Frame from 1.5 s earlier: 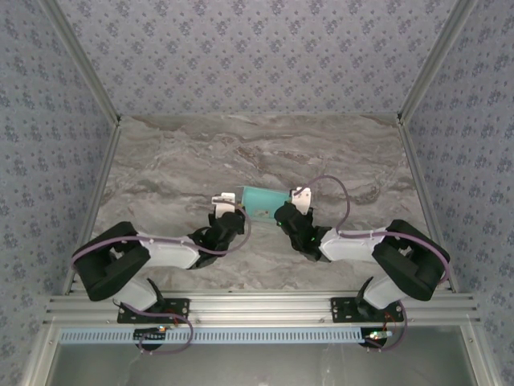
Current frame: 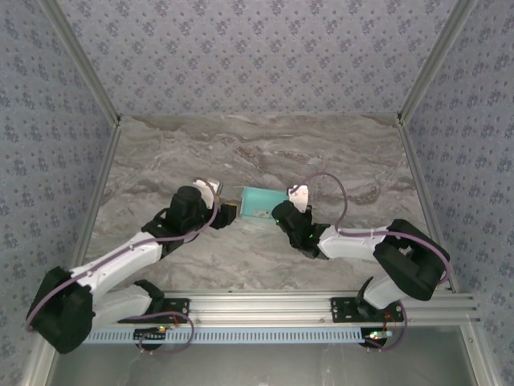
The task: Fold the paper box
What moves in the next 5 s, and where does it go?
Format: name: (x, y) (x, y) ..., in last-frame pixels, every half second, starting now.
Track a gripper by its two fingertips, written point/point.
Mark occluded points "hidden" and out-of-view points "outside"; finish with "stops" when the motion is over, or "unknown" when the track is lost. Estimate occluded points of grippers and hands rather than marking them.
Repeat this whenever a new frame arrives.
robot's left gripper: (218, 200)/(235, 205) (232, 198)/(244, 204) (241, 191)/(246, 194) (246, 191)/(246, 191) (247, 190)/(247, 190) (244, 196)/(246, 196) (237, 196)/(248, 198) (224, 182)/(242, 186) (232, 169)/(251, 175) (234, 182)/(251, 188) (233, 193)/(249, 199)

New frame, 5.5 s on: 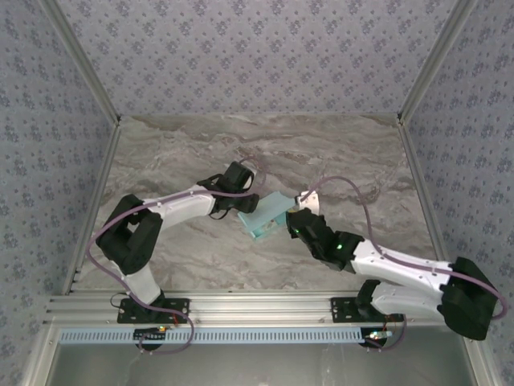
robot's left gripper: (237, 194)/(252, 201) (238, 194)/(253, 201) (238, 194)/(255, 202) (238, 193)/(257, 202) (238, 200)/(256, 210) (239, 201)/(257, 209) (240, 203)/(258, 211) (242, 209)/(259, 215) (248, 213)/(259, 215) (247, 213)/(256, 213) (254, 211)/(264, 210)
robot's right gripper: (291, 211)/(302, 210) (288, 196)/(302, 193) (288, 208)/(302, 205) (286, 207)/(299, 205) (285, 207)/(298, 204) (287, 229)/(302, 228) (282, 222)/(294, 225) (284, 207)/(295, 210) (285, 214)/(290, 216) (285, 208)/(285, 209) (287, 203)/(288, 204)

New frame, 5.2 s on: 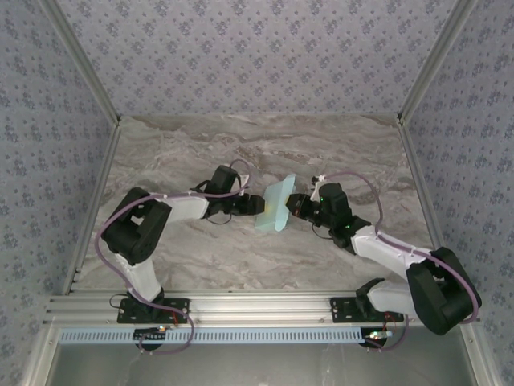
teal paper box: (275, 205) (276, 206) (276, 208) (276, 208) (276, 208) (277, 207) (278, 203) (272, 197) (269, 199) (266, 200) (265, 201)
robot's left gripper: (255, 209)/(265, 208) (257, 212)/(267, 211) (241, 208)/(256, 208) (251, 221)/(269, 233) (262, 217)/(282, 233) (265, 211)/(284, 223) (267, 214)/(279, 222) (257, 208)/(265, 215) (243, 199)/(250, 207) (245, 194)/(249, 202) (246, 198)/(249, 207)
robot's right gripper: (286, 200)/(287, 201) (277, 203)/(279, 204) (276, 203)/(277, 203) (276, 203)/(278, 203) (276, 202)/(277, 203) (276, 202)/(278, 202) (278, 202)/(283, 203) (290, 190)/(303, 191) (294, 179)/(305, 173) (295, 176)/(302, 166) (290, 185)/(294, 178)

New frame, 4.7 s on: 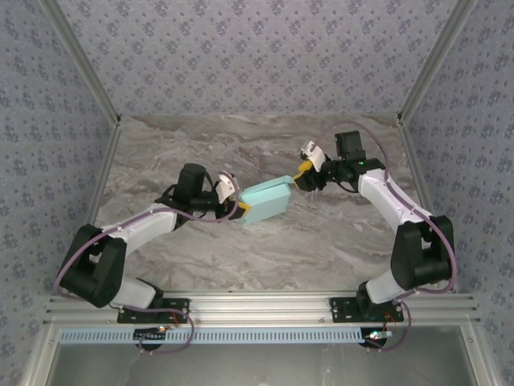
teal paper box: (265, 201) (265, 202) (265, 202) (266, 203) (269, 204) (271, 205) (274, 206) (277, 207) stops
robot's left gripper: (246, 198)/(249, 206) (246, 198)/(249, 207) (246, 199)/(249, 207) (246, 198)/(249, 207) (247, 197)/(250, 206) (253, 201)/(256, 210) (257, 201)/(259, 210) (258, 202)/(260, 211) (258, 203)/(260, 211) (257, 201)/(260, 211) (250, 194)/(257, 208)
robot's right gripper: (293, 179)/(299, 170) (289, 185)/(291, 181) (288, 180)/(289, 178) (290, 181)/(291, 179) (289, 179)/(289, 179) (297, 188)/(297, 188) (301, 191)/(302, 191) (302, 194)/(303, 194) (304, 197)/(304, 197) (305, 200)/(305, 200) (307, 202)/(307, 202)

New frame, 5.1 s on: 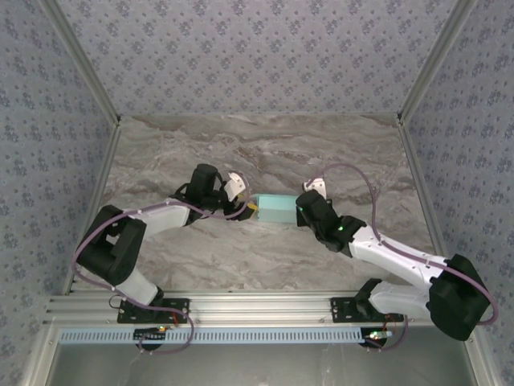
robot's left gripper: (249, 194)/(256, 207) (252, 192)/(258, 202) (251, 201)/(253, 204) (252, 199)/(254, 202) (256, 201)/(256, 201) (259, 202)/(259, 202) (260, 202)/(260, 202) (260, 203)/(260, 203) (260, 206)/(260, 206) (260, 207)/(261, 207) (250, 205)/(263, 207)

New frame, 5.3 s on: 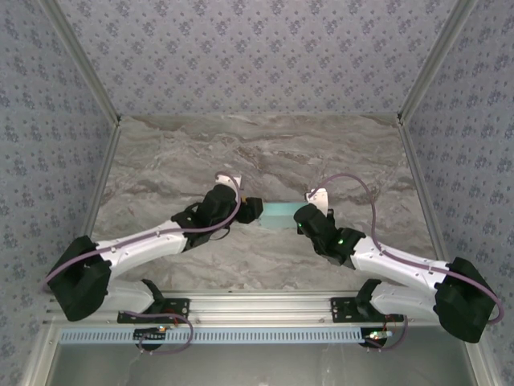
robot's left gripper: (246, 201)/(260, 202) (252, 202)/(265, 201) (254, 205)/(264, 205) (256, 206)/(265, 205) (256, 206)/(265, 205) (255, 207)/(265, 207) (255, 212)/(264, 211) (258, 213)/(264, 212) (259, 212)/(262, 211) (259, 210)/(262, 210) (254, 201)/(258, 199)
robot's right gripper: (309, 209)/(310, 209) (310, 209)/(310, 209) (308, 210)/(312, 210) (300, 206)/(314, 204) (306, 194)/(321, 193) (306, 203)/(318, 204) (305, 207)/(316, 208) (304, 207)/(311, 208) (306, 207)/(309, 207) (305, 205)/(309, 206) (301, 201)/(305, 202)

